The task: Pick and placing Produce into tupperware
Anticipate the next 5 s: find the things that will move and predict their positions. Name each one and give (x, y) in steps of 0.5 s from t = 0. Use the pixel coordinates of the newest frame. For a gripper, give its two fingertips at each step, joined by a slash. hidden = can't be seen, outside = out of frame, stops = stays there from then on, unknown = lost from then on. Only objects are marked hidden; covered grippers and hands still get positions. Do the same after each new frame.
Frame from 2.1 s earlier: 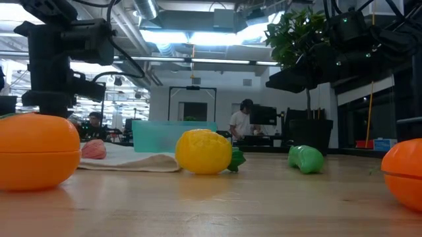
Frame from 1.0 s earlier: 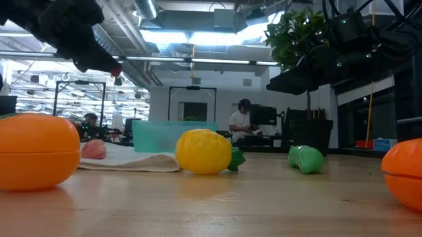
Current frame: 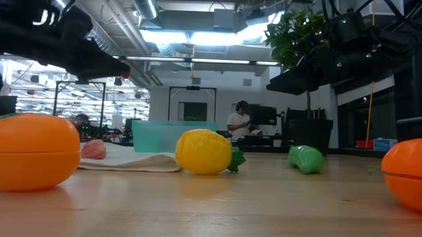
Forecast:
small red toy strawberry: (125, 72) (128, 78) (143, 89) (164, 92) hidden hidden hidden hidden hidden hidden hidden
robot's left gripper: (128, 72)/(128, 70) (129, 79)/(131, 77) (145, 87)/(146, 85) (174, 95)/(176, 94) (187, 112)/(189, 111) (179, 119)/(181, 118) (178, 123)/(180, 122) (178, 138)/(180, 138) (185, 131)/(188, 130) (192, 98)/(194, 97) (163, 63)/(163, 60)
robot's right gripper: (269, 83)/(266, 88) (269, 83)/(266, 88) (269, 82)/(266, 87) (269, 82)/(266, 87) (271, 87)/(267, 92) (271, 89)/(268, 93) (271, 89)/(268, 93) (271, 89)/(268, 93) (271, 89)/(268, 93) (269, 83)/(267, 90) (272, 69)/(269, 75)

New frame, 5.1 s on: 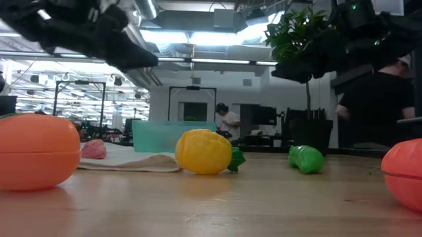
robot's left gripper: (157, 62)/(156, 59) (147, 53)/(145, 51) (143, 47)/(141, 45) (142, 52)/(140, 50) (141, 61)/(141, 61) stops
robot's right gripper: (275, 67)/(272, 73) (296, 72)/(292, 77) (324, 67)/(316, 74) (353, 112)/(345, 114) (390, 125)/(375, 127) (403, 126)/(380, 130) (404, 125)/(378, 131) outside/(403, 160) outside/(407, 177) outside/(400, 177) (419, 183)/(403, 177)

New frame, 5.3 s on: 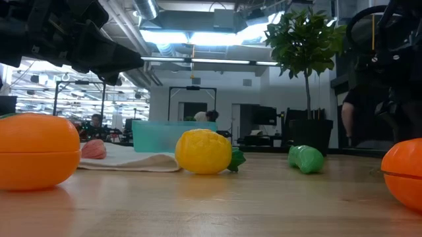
red toy cherry: hidden hidden (340, 147) (276, 117) (230, 80) (214, 63) (203, 61) (201, 61) (201, 61) (201, 63) (201, 66)
robot's left gripper: (142, 63)/(139, 59) (141, 62)/(140, 60) (141, 61)/(141, 61) (141, 62)/(140, 60) (145, 64)/(142, 61) (157, 58)/(154, 50) (179, 52)/(176, 45) (198, 47)/(197, 42) (199, 45)/(198, 41) (199, 48)/(199, 48) (199, 53)/(199, 53)
robot's right gripper: (417, 182)/(405, 178) (400, 178)/(393, 176) (339, 158)/(337, 160) (249, 111)/(249, 115) (216, 75)/(216, 80) (208, 62)/(207, 66) (195, 60)/(195, 65) (196, 60)/(195, 65) (196, 60)/(195, 65) (196, 61)/(195, 66) (196, 57)/(195, 69)

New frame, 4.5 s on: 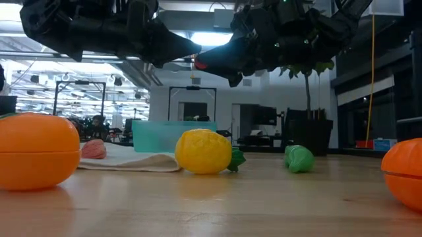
red toy cherry: (201, 63) (201, 66) (192, 75) (179, 87) (175, 97) (173, 108) (171, 115) hidden hidden hidden hidden
robot's left gripper: (199, 48)/(199, 48) (199, 53)/(199, 53) (194, 64)/(194, 64) (179, 76)/(179, 76) (179, 86)/(179, 86) (177, 103)/(177, 103) (173, 111)/(173, 111) (171, 124)/(172, 124) (176, 107)/(177, 107) (171, 70)/(171, 69) (151, 49)/(149, 48)
robot's right gripper: (196, 61)/(195, 66) (196, 57)/(195, 69) (203, 83)/(205, 93) (207, 94)/(214, 97) (207, 93)/(214, 97) (207, 94)/(215, 98) (208, 97)/(215, 100) (208, 97)/(215, 100) (209, 100)/(216, 101) (220, 81)/(224, 85) (244, 69)/(241, 76)

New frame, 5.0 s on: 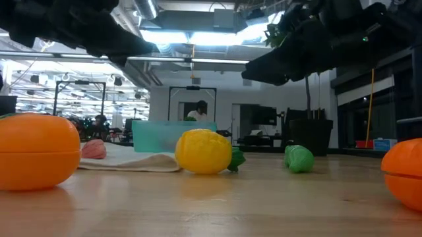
slim yellow toy vegetable: hidden hidden hidden hidden hidden hidden hidden hidden (206, 113) (202, 102) (198, 92)
robot's left gripper: (151, 49)/(149, 48) (147, 55)/(147, 55) (153, 60)/(149, 56) (153, 62)/(148, 57) (153, 63)/(148, 58) (153, 63)/(148, 59) (152, 64)/(147, 60) (152, 65)/(147, 60) (151, 68)/(146, 64) (150, 72)/(145, 68) (151, 72)/(145, 68)
robot's right gripper: (244, 69)/(241, 76) (244, 69)/(240, 76) (247, 92)/(243, 98) (240, 114)/(238, 116) (229, 135)/(228, 136) (223, 162)/(222, 159) (221, 162)/(221, 161) (220, 151)/(220, 151) (217, 115)/(217, 115) (206, 76)/(206, 76) (204, 75)/(204, 75)

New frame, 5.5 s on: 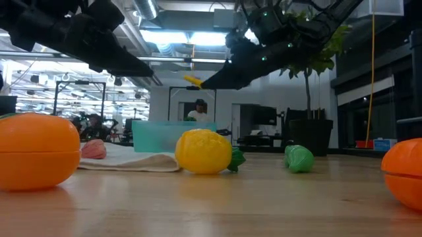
slim yellow toy vegetable: (194, 82) (197, 90) (195, 97) (189, 106) (189, 120) hidden hidden hidden hidden hidden hidden
robot's left gripper: (152, 74)/(149, 70) (154, 75)/(151, 72) (154, 75)/(151, 72) (154, 75)/(151, 72) (154, 75)/(151, 73) (154, 75)/(151, 73) (153, 75)/(151, 71) (150, 71)/(145, 66) (141, 53)/(133, 46) (118, 66)/(109, 62) (107, 105)/(102, 105)
robot's right gripper: (202, 87)/(202, 87) (203, 97)/(203, 97) (204, 105)/(204, 105) (195, 109)/(195, 109) (197, 124)/(197, 124) (195, 123)/(197, 124) (189, 99)/(190, 101) (209, 64)/(208, 67) (242, 65)/(240, 69) (242, 53)/(239, 57) (243, 60)/(241, 64)

